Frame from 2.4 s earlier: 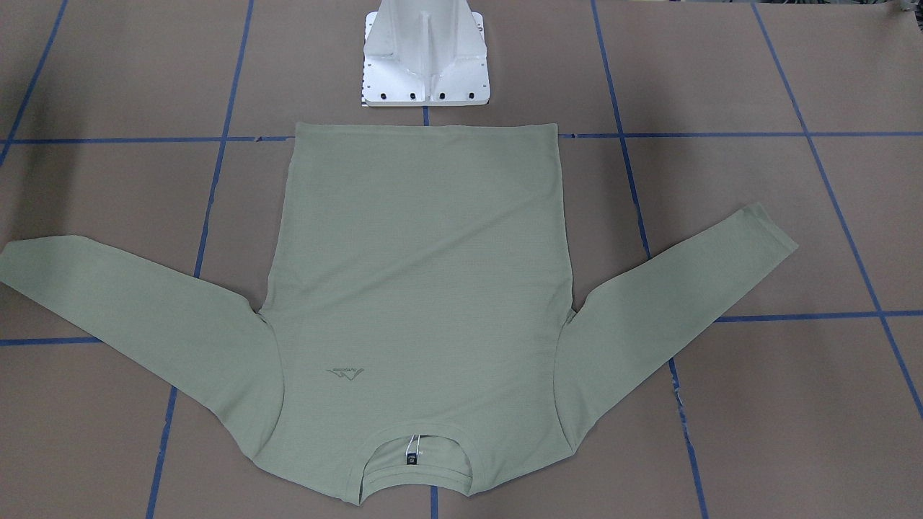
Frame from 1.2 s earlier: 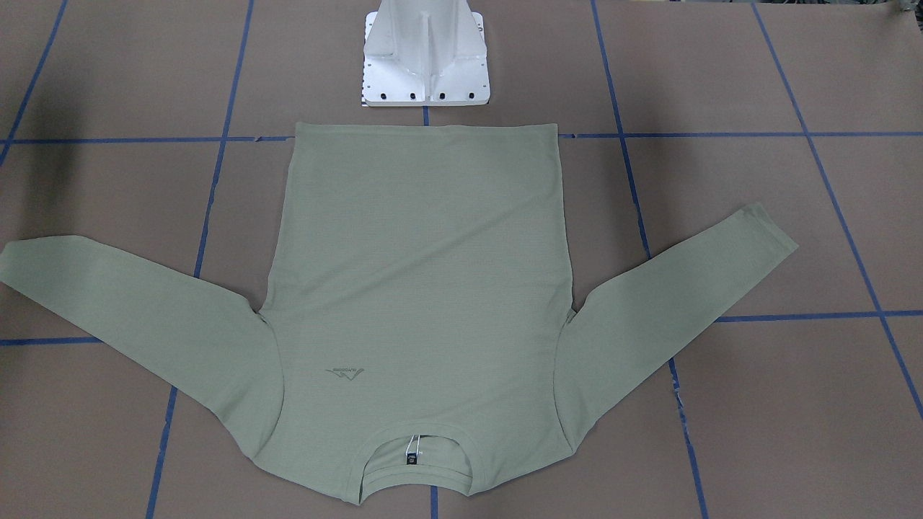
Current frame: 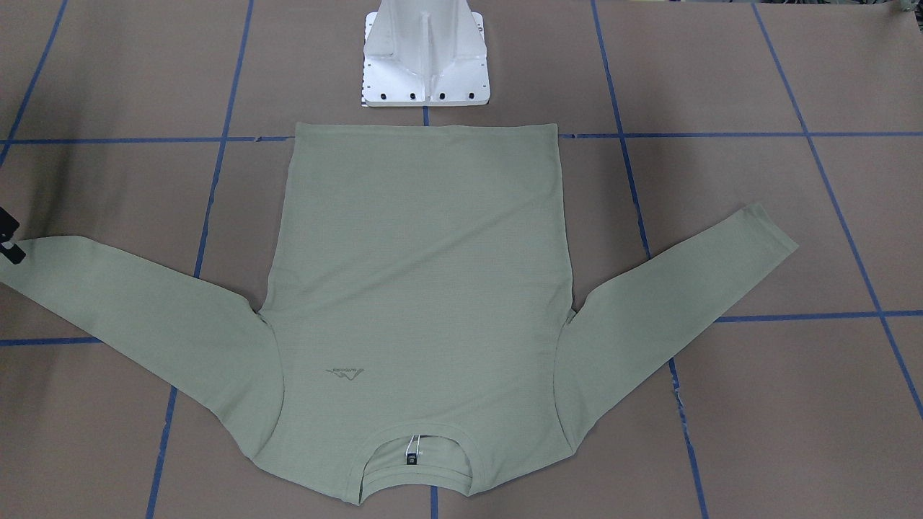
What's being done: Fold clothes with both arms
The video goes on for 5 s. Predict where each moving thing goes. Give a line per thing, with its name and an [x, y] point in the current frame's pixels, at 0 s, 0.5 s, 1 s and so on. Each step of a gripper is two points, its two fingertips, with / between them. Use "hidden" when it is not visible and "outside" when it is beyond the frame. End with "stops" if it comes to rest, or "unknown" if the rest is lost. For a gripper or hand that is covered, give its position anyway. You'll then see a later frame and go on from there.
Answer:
robot's right gripper: [22, 261]/outside [26, 262]/outside [17, 265]/outside [19, 271]/outside [18, 274]/outside [16, 270]/outside [13, 274]/outside [1, 277]/outside outside outside [17, 250]/[17, 250]

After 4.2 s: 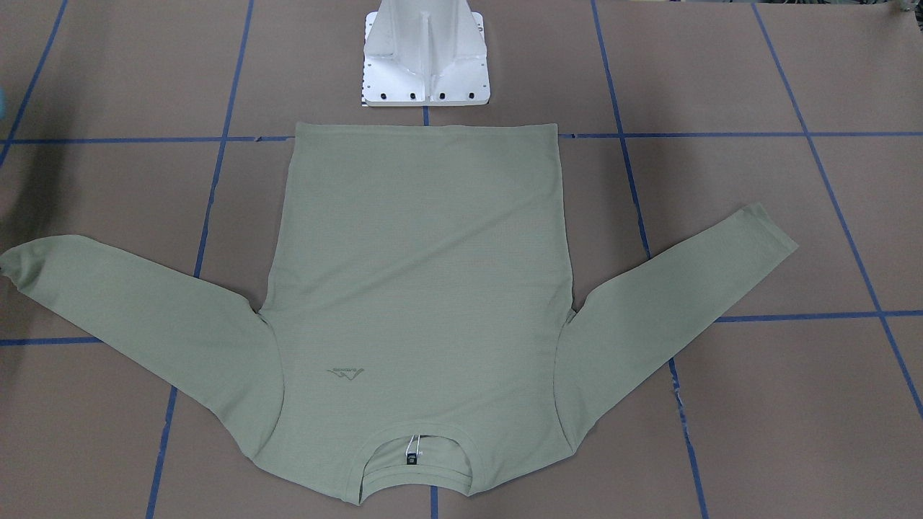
green long-sleeved shirt: [408, 308] [410, 308] [415, 309] [430, 311] [445, 313] stops
robot's left gripper: outside outside outside outside outside outside outside outside outside outside/[899, 194] [857, 209]/[808, 190]
robot's right gripper: outside [1, 253]/[1, 253] [46, 248]/[46, 248] [260, 304]/[260, 304] [452, 338]/[452, 338] [509, 297]/[509, 297] [528, 287]/[528, 287] [565, 310]/[517, 294] [532, 327]/[455, 309] [312, 315]/[228, 320] [132, 264]/[47, 283]

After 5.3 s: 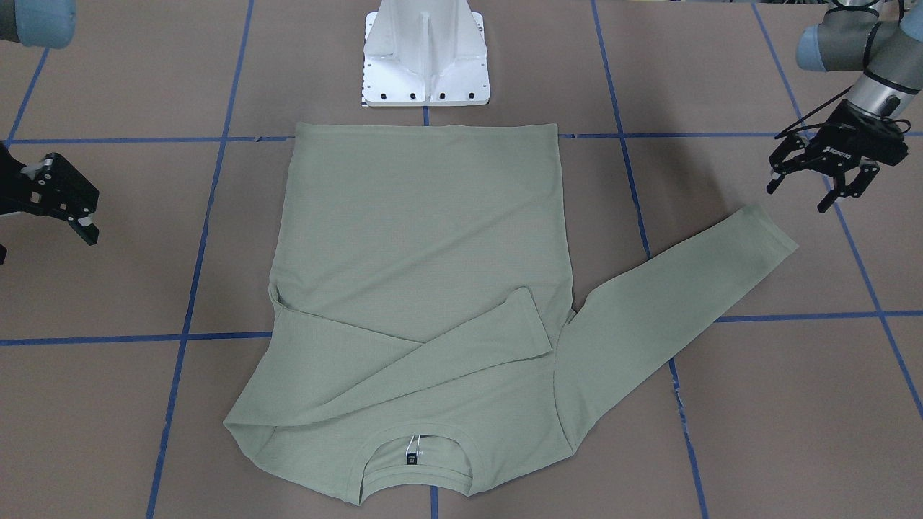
green long-sleeved shirt: [448, 313] [448, 313] [448, 313] [448, 313] [448, 313] [444, 314] [438, 316] [428, 316] [419, 317] stops
robot's left gripper: [816, 212]/[768, 194] [791, 217]/[746, 201] [764, 217]/[739, 208] [763, 216]/[738, 207] [751, 212]/[750, 211] [740, 229]/[739, 228] [686, 288]/[684, 288] [557, 338]/[555, 338] [393, 320]/[391, 320] [329, 281]/[327, 280] [303, 266]/[299, 264]

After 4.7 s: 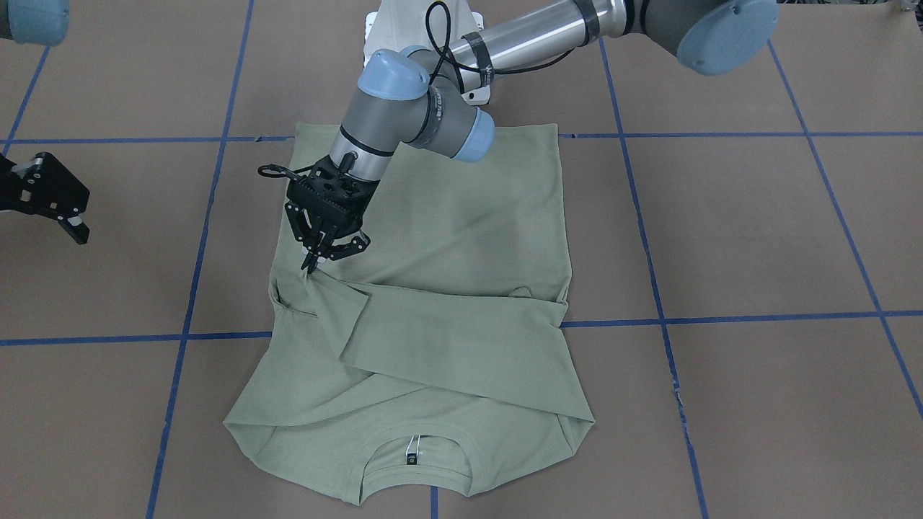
robot's left gripper: [308, 270]/[307, 270] [314, 271]/[287, 255] [400, 297]/[352, 263] [549, 289]/[497, 257] [654, 256]/[599, 223] [678, 254]/[623, 222] stops
robot's right gripper: [83, 240]/outside [86, 240]/[1, 257] [151, 237]/[73, 256] [281, 243]/[214, 255] [363, 291]/[300, 295] [390, 312]/[342, 316] [385, 312]/[348, 316] [379, 313]/[347, 317] stops

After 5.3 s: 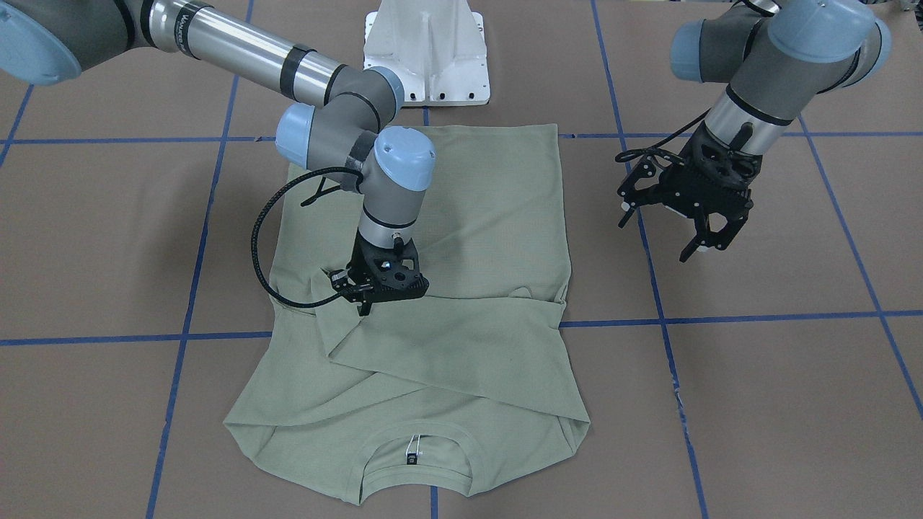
robot's left gripper: [679, 258]/[624, 226] [678, 257]/[623, 226] [676, 257]/[621, 226] [674, 257]/[619, 225] [674, 255]/[618, 224] [674, 229]/[617, 204] [614, 160]/[566, 143] [572, 133]/[539, 127] [558, 132]/[534, 130] stops
robot's right gripper: [363, 313]/[362, 313] [345, 324]/[345, 324] [293, 345]/[292, 345] [282, 345]/[279, 345] [302, 334]/[267, 343] [326, 270]/[267, 280] [340, 171]/[289, 174] [332, 127]/[290, 132] [329, 122]/[290, 127] stops

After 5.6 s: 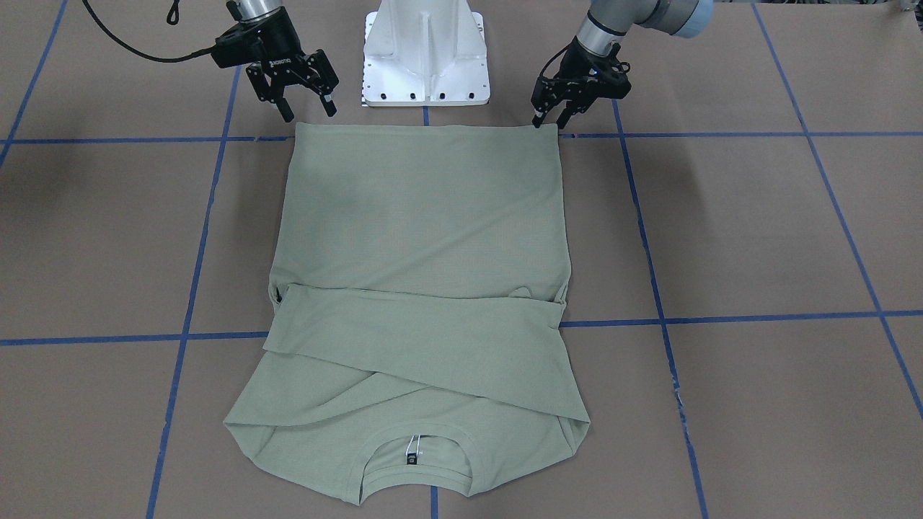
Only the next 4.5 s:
green long-sleeved shirt: [415, 314] [415, 314] [415, 314] [415, 314] [415, 314] [415, 314] [415, 314] [415, 314] [415, 275] [414, 231]
robot's left gripper: [556, 129]/[534, 127] [547, 129]/[538, 129] [542, 127]/[541, 127] [534, 118]/[533, 118] [531, 116]/[530, 116] [531, 116]/[530, 116] [530, 115]/[529, 115] [528, 115]/[527, 115] [522, 89]/[521, 89] outside
robot's right gripper: [333, 118]/[294, 123] [333, 117]/[294, 123] [334, 116]/[296, 120] [325, 121]/[299, 115] [319, 127]/[294, 120] [318, 129]/[292, 122] [316, 132]/[291, 125] [307, 133]/[301, 132] [296, 111]/[294, 111] [282, 36]/[280, 36]

